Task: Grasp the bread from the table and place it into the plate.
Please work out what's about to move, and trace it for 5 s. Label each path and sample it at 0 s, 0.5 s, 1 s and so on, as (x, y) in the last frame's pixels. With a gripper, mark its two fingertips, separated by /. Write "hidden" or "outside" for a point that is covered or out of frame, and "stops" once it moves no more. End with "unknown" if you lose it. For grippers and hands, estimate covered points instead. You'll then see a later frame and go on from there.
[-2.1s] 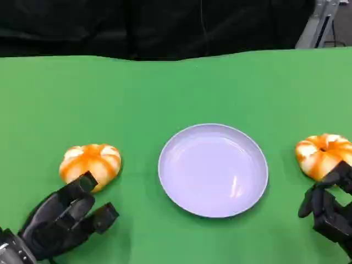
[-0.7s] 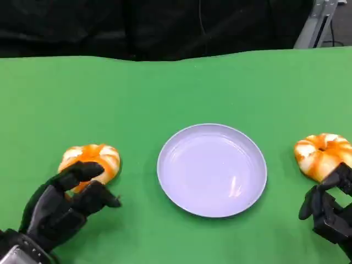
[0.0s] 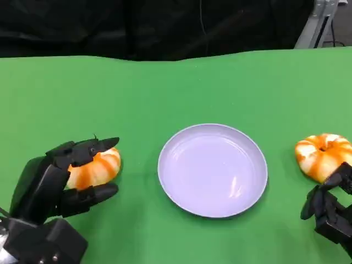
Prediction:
left three-fingered gripper: (118, 189)/(119, 140) (120, 190)/(122, 142) (112, 188)/(114, 143) (103, 185)/(105, 144) (100, 185)/(101, 145) (100, 185)/(100, 146) (101, 185)/(100, 147) (103, 185)/(102, 148) (105, 185)/(103, 149) (105, 181)/(103, 151) (103, 178)/(103, 154)

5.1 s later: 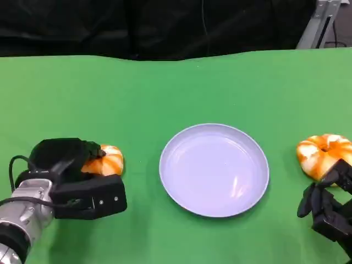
orange and white bread roll: (93, 167) (95, 162) (124, 150) (153, 137) (182, 125) (197, 134) (211, 144) (207, 148) (200, 151) stops
left three-fingered gripper: (103, 178)/(103, 154) (107, 174)/(103, 153) (134, 165)/(131, 142) (160, 155)/(159, 131) (186, 146)/(186, 119) (197, 154)/(204, 131) (207, 162)/(221, 143) (205, 168)/(223, 138) (200, 174)/(224, 131) (197, 162)/(214, 124) (186, 161)/(193, 126)

